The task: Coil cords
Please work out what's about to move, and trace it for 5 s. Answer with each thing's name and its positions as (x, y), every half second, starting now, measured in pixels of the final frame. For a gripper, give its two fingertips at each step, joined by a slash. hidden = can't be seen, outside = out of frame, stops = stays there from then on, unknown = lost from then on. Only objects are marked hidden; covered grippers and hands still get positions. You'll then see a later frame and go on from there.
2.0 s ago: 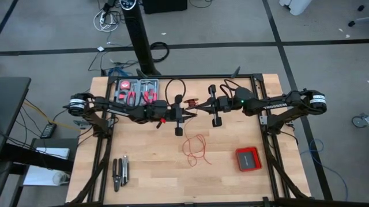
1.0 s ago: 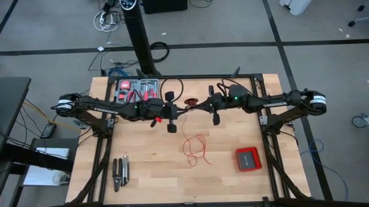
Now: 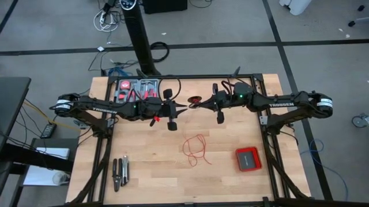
robot's left gripper: (187, 106)/(187, 109) (187, 108)/(188, 110) (191, 108)/(192, 111) (195, 107)/(196, 111) (196, 106)/(198, 111) (199, 112)/(199, 117) (199, 114)/(199, 119) (199, 113)/(199, 116) (199, 114)/(199, 114) (191, 111)/(191, 111) (188, 113)/(188, 113)

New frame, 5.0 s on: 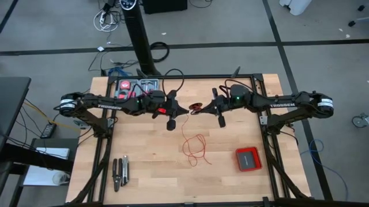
robot's left gripper: (188, 113)/(188, 113) (189, 111)/(189, 111) (193, 104)/(193, 104) (194, 101)/(194, 104) (195, 100)/(195, 103) (195, 100)/(195, 103) (193, 101)/(193, 104) (191, 109)/(191, 112) (193, 113)/(193, 117) (197, 112)/(197, 116) (200, 113)/(201, 116)
robot's right gripper: (201, 111)/(200, 111) (203, 114)/(203, 114) (204, 116)/(204, 116) (204, 117)/(204, 117) (203, 118)/(203, 118) (200, 119)/(200, 119) (200, 121)/(200, 121) (199, 116)/(199, 116) (199, 110)/(199, 110) stops

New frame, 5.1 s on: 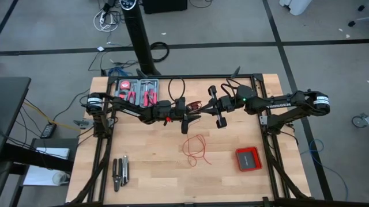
red wire spool: (195, 106) (195, 107) (194, 106) (199, 105) (205, 102) (207, 105) (206, 111) (200, 118) (191, 125) (190, 119) (190, 113)
robot's left gripper: (200, 113)/(201, 116) (200, 117)/(200, 117) (199, 126)/(199, 126) (197, 128)/(197, 128) (195, 129)/(195, 129) (187, 122)/(187, 122) (186, 113)/(186, 113) (189, 103)/(189, 103) (191, 99)/(191, 99) (195, 111)/(195, 111) (196, 115)/(196, 115)
robot's right gripper: (198, 110)/(198, 110) (198, 111)/(198, 111) (198, 110)/(198, 110) (202, 106)/(202, 106) (209, 106)/(209, 106) (211, 108)/(211, 108) (211, 115)/(211, 115) (205, 121)/(205, 121) (195, 129)/(195, 129) (195, 126)/(195, 126) (194, 117)/(194, 117)

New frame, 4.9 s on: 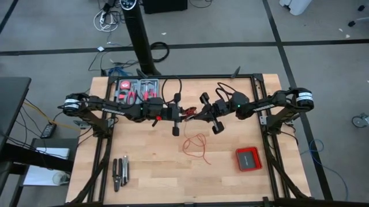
red wire spool: (190, 113) (191, 116) (197, 106) (199, 115) (198, 121) (193, 124) (188, 127) (185, 124) (183, 120) (182, 123) (181, 125)
thin red wire: (194, 144) (194, 144) (194, 143) (194, 140) stops
robot's left gripper: (195, 115)/(195, 115) (196, 113)/(196, 113) (192, 112)/(192, 112) (192, 105)/(192, 105) (193, 99)/(193, 99) (191, 92)/(191, 92) (194, 96)/(194, 96) (194, 94)/(194, 94) (192, 91)/(192, 91) (193, 96)/(193, 96) (192, 96)/(192, 96)
robot's right gripper: (194, 117)/(194, 117) (195, 120)/(195, 120) (202, 110)/(202, 110) (204, 119)/(204, 119) (203, 124)/(203, 124) (201, 131)/(201, 131) (192, 132)/(192, 132) (191, 128)/(191, 128) (187, 123)/(187, 123) (187, 126)/(187, 126) (187, 128)/(187, 128)

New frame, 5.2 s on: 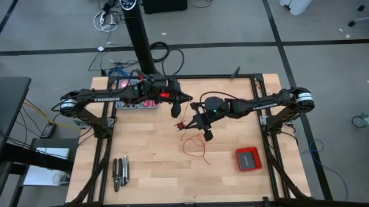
red wire spool: (181, 126) (182, 127) (183, 125) (182, 126) (181, 128) (184, 124) (188, 117) (189, 122) (191, 118) (190, 116) (192, 114)
robot's left gripper: (192, 98)/(192, 98) (191, 101)/(191, 101) (191, 104)/(191, 104) (192, 108)/(192, 108) (193, 109)/(193, 109) (190, 114)/(190, 114) (186, 116)/(186, 116) (190, 113)/(190, 113) (193, 112)/(193, 112) (191, 120)/(191, 120) (185, 119)/(185, 119)
robot's right gripper: (186, 129)/(186, 129) (186, 129)/(186, 129) (187, 127)/(187, 127) (185, 126)/(185, 126) (186, 129)/(186, 129) (188, 127)/(188, 127) (194, 117)/(194, 117) (192, 125)/(192, 125) (195, 122)/(195, 122) (193, 118)/(193, 118) (196, 118)/(196, 118)

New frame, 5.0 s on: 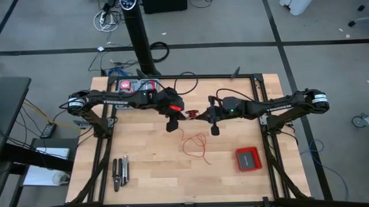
red wire spool: (192, 114) (195, 116) (193, 122) (192, 126) (193, 125) (195, 125) (195, 124) (195, 120) stops
robot's left gripper: (185, 119)/(185, 119) (185, 116)/(185, 116) (193, 112)/(193, 112) (195, 117)/(195, 117) (196, 116)/(195, 117) (197, 113)/(196, 118) (194, 113)/(193, 117) (190, 109)/(189, 113) (190, 103)/(190, 107) stops
robot's right gripper: (196, 118)/(196, 118) (199, 120)/(199, 120) (196, 125)/(196, 125) (196, 129)/(196, 129) (199, 127)/(199, 127) (200, 127)/(200, 127) (201, 126)/(201, 126) (201, 120)/(200, 120) stops

